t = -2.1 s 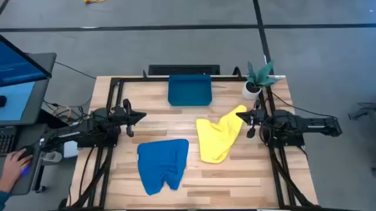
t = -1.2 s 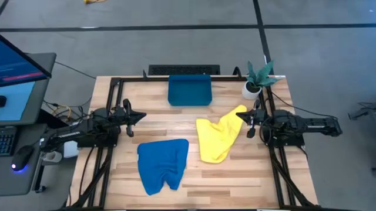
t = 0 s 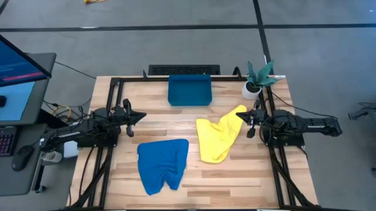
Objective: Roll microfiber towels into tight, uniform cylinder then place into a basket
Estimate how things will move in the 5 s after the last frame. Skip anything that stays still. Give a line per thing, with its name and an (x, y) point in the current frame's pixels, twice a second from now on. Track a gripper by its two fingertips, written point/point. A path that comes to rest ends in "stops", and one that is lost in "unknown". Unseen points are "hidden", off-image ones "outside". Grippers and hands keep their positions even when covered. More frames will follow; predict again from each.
robot's left gripper: (147, 114)/(147, 114) (147, 114)/(147, 114) (147, 114)/(147, 114) (147, 114)/(147, 114) (147, 114)/(147, 114) (147, 115)/(147, 116) (146, 111)/(147, 117) (144, 110)/(144, 116) (153, 115)/(153, 121) (153, 127)/(154, 132) (144, 137)/(146, 142)

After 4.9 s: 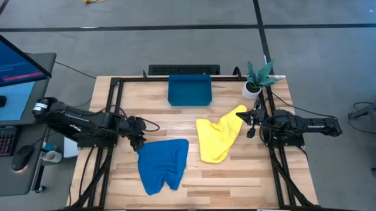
robot's left gripper: (145, 135)/(147, 140) (140, 142)/(143, 147) (139, 144)/(142, 149) (141, 148)/(141, 148) (148, 147)/(148, 147) (147, 144)/(147, 144) stops
robot's right gripper: (236, 114)/(236, 113) (236, 114)/(236, 113) (236, 114)/(236, 113) (236, 114)/(236, 113) (239, 109)/(239, 108) (253, 103)/(253, 101) (224, 118)/(224, 114) (206, 141)/(205, 137) (191, 146)/(190, 136) (185, 148)/(185, 139) (188, 145)/(188, 137)

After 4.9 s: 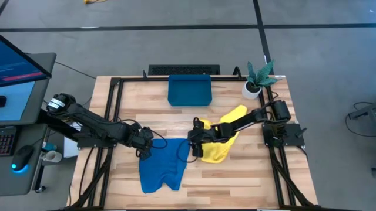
blue microfiber towel: (164, 163) (164, 163) (165, 162) (168, 162) (169, 159) (170, 150) (167, 129) (165, 120) (167, 123) (168, 134) (170, 145)
robot's left gripper: (147, 144)/(147, 144) (151, 147)/(151, 147) (149, 147)/(150, 147) (146, 141)/(146, 141) (145, 142)/(145, 142) (143, 134)/(143, 134) (138, 117)/(138, 117) (139, 102)/(139, 102) (137, 113)/(137, 113) (145, 139)/(145, 139) (144, 155)/(144, 155)
robot's right gripper: (187, 144)/(188, 136) (187, 147)/(188, 139) (189, 144)/(189, 141) (190, 145)/(190, 144) (189, 143)/(189, 143) (190, 134)/(190, 134) (189, 118)/(189, 118) (186, 105)/(186, 105) (185, 118)/(185, 117) (189, 141)/(189, 141) (195, 156)/(195, 156)

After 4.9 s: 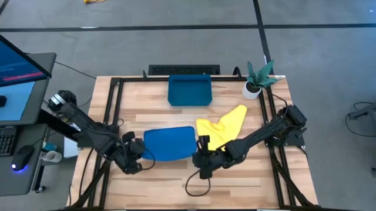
robot's left gripper: (144, 153)/(144, 153) (149, 169)/(149, 169) (148, 166)/(148, 166) (145, 147)/(145, 147) (146, 142)/(146, 142) (146, 140)/(146, 140) (146, 138)/(147, 139) (143, 137)/(144, 140) (147, 146)/(148, 150) (148, 148)/(150, 152) (164, 148)/(165, 152)
robot's right gripper: (192, 155)/(192, 155) (198, 163)/(198, 163) (198, 161)/(198, 161) (196, 145)/(196, 144) (196, 139)/(196, 139) (195, 136)/(195, 136) (195, 135)/(195, 131) (197, 133)/(199, 124) (210, 132)/(210, 125) (218, 136)/(219, 130) (207, 133)/(208, 127)

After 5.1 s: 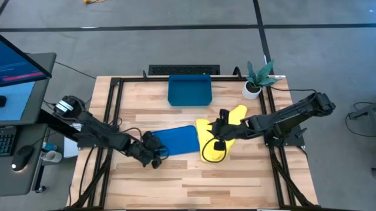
blue microfiber towel: (173, 141) (170, 142) (166, 143) (166, 139) (166, 135) (166, 133) (166, 133) (165, 134) (164, 139) (157, 148) (155, 150)
robot's left gripper: (165, 147)/(167, 151) (166, 149)/(167, 152) (156, 144)/(157, 147) (156, 137)/(158, 140) (156, 132)/(158, 135) (161, 122)/(162, 125) (176, 136)/(177, 140) (177, 143)/(177, 147) (171, 151)/(171, 154) (156, 165)/(155, 169) (151, 166)/(150, 170)
robot's right gripper: (206, 130)/(207, 124) (206, 119)/(208, 113) (205, 120)/(206, 115) (204, 120)/(206, 115) (203, 120)/(205, 115) (203, 120)/(205, 115) (203, 120)/(205, 115) (203, 120)/(205, 115) (203, 120)/(205, 115) (203, 120)/(205, 115) (197, 127)/(199, 121)

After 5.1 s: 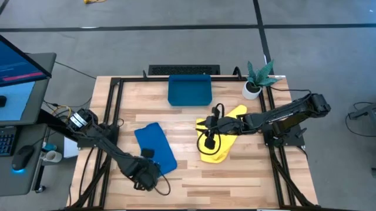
blue microfiber towel: (155, 150) (155, 150) (155, 150) (155, 150) (156, 150) (162, 148) (169, 146) (175, 145) stops
robot's left gripper: (150, 167)/(149, 171) (148, 171)/(148, 175) (148, 171)/(148, 175) (147, 171)/(147, 176) (147, 171)/(147, 176) (148, 171)/(147, 175) (149, 169)/(149, 174) (150, 168)/(150, 172) (150, 166)/(150, 173) (154, 164)/(154, 172) (159, 166)/(158, 174)
robot's right gripper: (195, 129)/(196, 123) (175, 132)/(175, 127) (163, 137)/(163, 133) (160, 142)/(160, 138) (164, 141)/(165, 137) (175, 138)/(176, 134) (184, 141)/(184, 137) (189, 140)/(189, 135) (205, 143)/(204, 138) (208, 148)/(208, 143) (196, 164)/(194, 159)

